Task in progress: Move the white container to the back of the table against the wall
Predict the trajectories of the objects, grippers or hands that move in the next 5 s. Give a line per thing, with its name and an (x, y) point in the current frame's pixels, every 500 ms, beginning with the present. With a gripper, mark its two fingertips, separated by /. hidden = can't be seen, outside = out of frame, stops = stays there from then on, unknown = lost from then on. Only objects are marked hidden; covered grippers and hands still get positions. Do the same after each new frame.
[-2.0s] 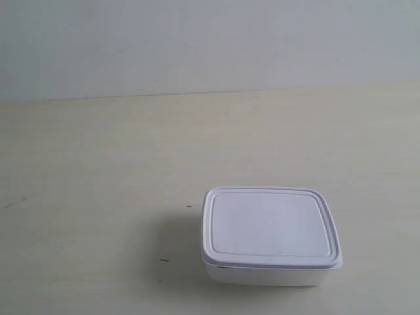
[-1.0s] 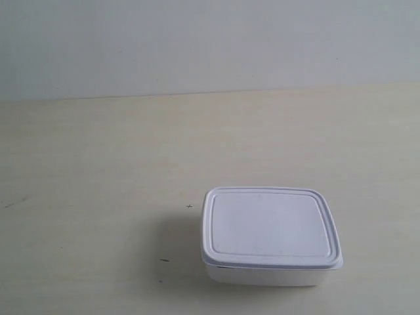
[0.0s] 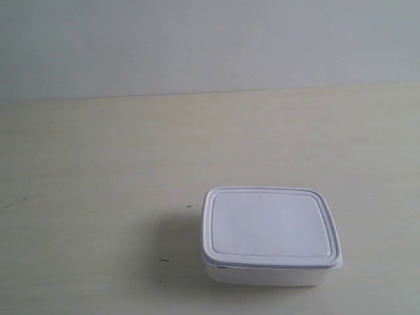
robot's left gripper: outside (0, 88)/(0, 88) outside outside outside outside outside outside outside outside (89, 170)/(90, 170)
robot's right gripper: outside outside outside outside outside outside outside outside outside outside (409, 179)/(410, 179)

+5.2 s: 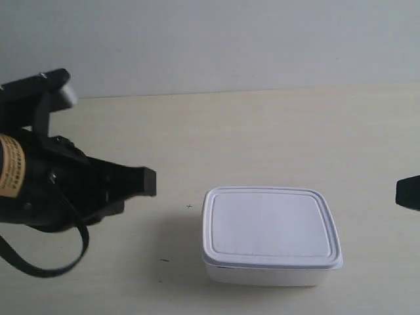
white lidded container: (271, 235) (271, 235) (271, 235) (271, 235) (271, 235) (271, 235) (271, 235) (268, 227) (265, 219) (261, 210) (261, 205)
robot's left gripper: (123, 203)/(124, 203) (142, 232)/(143, 232) (144, 230)/(144, 230) (170, 265)/(170, 265) (224, 279)/(225, 279) (229, 289)/(229, 289) (242, 287)/(243, 287) (238, 275)/(239, 275) (238, 264)/(238, 264) (229, 243)/(229, 243) (225, 233)/(225, 233)
robot's right gripper: (396, 195)/(396, 195) (352, 210)/(353, 210) (327, 254)/(328, 254) (320, 280)/(321, 281) (319, 292)/(320, 292) (318, 288)/(319, 288) (317, 284)/(318, 284) (315, 280)/(316, 280) (302, 262)/(303, 262) (298, 256)/(299, 256) (293, 247)/(294, 247)

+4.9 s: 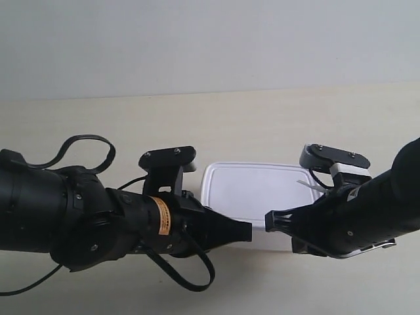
white lidded container: (261, 205) (261, 202) (261, 195) (258, 188) (258, 180) (258, 177) (254, 168) (255, 159) (260, 155) (257, 151) (252, 143)
robot's left gripper: (225, 235)/(225, 235) (231, 227)/(232, 227) (223, 232)/(223, 232) (229, 220)/(229, 220) (235, 216)/(235, 216) (235, 211)/(235, 211) (224, 197)/(224, 197) (230, 191)/(231, 191) (236, 181)/(237, 181) (231, 181)/(231, 181) (221, 171)/(221, 171)
robot's right gripper: (293, 247)/(294, 247) (292, 244)/(293, 244) (280, 233)/(280, 233) (272, 224)/(272, 224) (272, 210)/(273, 210) (290, 207)/(291, 207) (280, 203)/(281, 203) (276, 188)/(277, 188) (289, 183)/(290, 183) (285, 179)/(285, 179) (276, 175)/(276, 175)

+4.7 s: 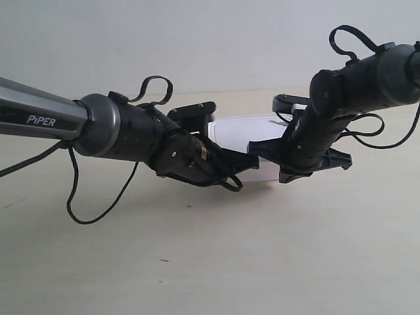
white lidded container: (255, 148) (251, 140) (252, 135) (253, 133) (253, 132) (251, 129) (251, 125) (247, 121) (245, 117) (243, 114) (243, 114)
robot's left gripper: (228, 177)/(229, 177) (217, 168)/(217, 168) (229, 175)/(229, 175) (244, 160)/(245, 160) (244, 160)/(244, 160) (237, 157)/(237, 157) (237, 150)/(238, 150) (229, 150)/(230, 150) (230, 139)/(231, 139) (230, 163)/(230, 163) (213, 175)/(214, 175)
robot's right gripper: (281, 179)/(281, 179) (273, 167)/(273, 167) (269, 166)/(270, 166) (268, 160)/(269, 160) (268, 159)/(269, 159) (267, 154)/(267, 154) (267, 146)/(267, 146) (264, 141)/(264, 141) (261, 138)/(261, 138) (259, 134)/(260, 134) (246, 133)/(247, 133)

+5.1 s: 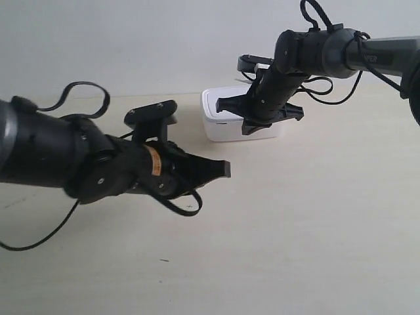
white lidded container: (243, 114) (242, 112) (240, 106) (240, 103) (240, 102) (239, 99) (239, 96) stops
robot's left gripper: (207, 180)/(207, 180) (176, 215)/(176, 215) (152, 226)/(152, 226) (150, 227)/(150, 227) stops
robot's right gripper: (245, 133)/(245, 133) (244, 129)/(244, 129) (239, 123)/(239, 123) (239, 122)/(240, 122) (239, 119)/(239, 119) (240, 115)/(240, 115) (238, 110)/(238, 110) (235, 110)/(235, 110) (235, 112)/(236, 112) (236, 114)/(236, 114) (238, 120)/(238, 120)

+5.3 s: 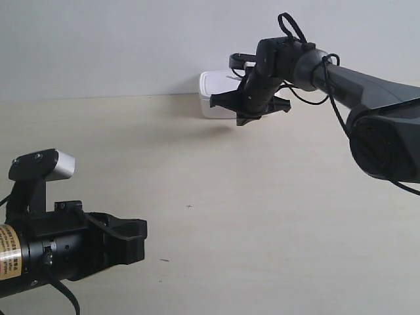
robot's left gripper: (149, 229)/(149, 229) (141, 240)/(141, 240) (100, 249)/(101, 249) (65, 247)/(66, 247) (58, 278)/(58, 278) (63, 265)/(63, 266) (64, 261)/(64, 261) (64, 261)/(64, 262) (63, 269)/(63, 269) (50, 257)/(50, 257) outside
robot's right gripper: (241, 124)/(241, 124) (249, 126)/(250, 125) (269, 100)/(270, 99) (296, 93)/(296, 93) (304, 92)/(305, 92) (306, 131)/(306, 131) (355, 194)/(355, 194) (358, 231)/(358, 231) (357, 234)/(357, 233) (366, 231)/(366, 230) outside

